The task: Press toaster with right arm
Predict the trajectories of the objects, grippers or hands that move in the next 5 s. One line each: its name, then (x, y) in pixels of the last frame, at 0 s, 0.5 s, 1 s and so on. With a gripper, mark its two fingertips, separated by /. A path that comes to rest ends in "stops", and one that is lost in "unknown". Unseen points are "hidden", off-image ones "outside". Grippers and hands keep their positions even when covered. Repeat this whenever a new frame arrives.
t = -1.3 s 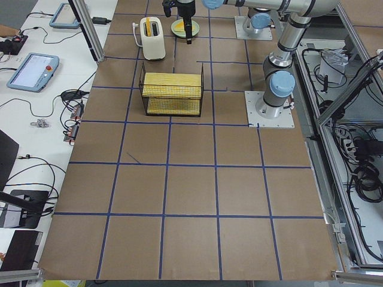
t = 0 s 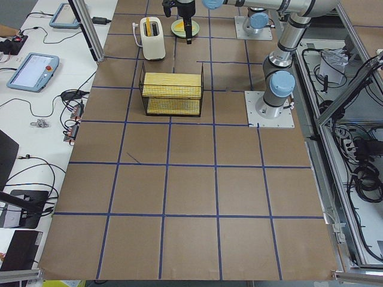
left gripper: outside outside outside (147, 15)/(147, 15) (148, 20)/(148, 19) (149, 24)/(149, 24) (149, 28)/(149, 27) outside outside outside outside

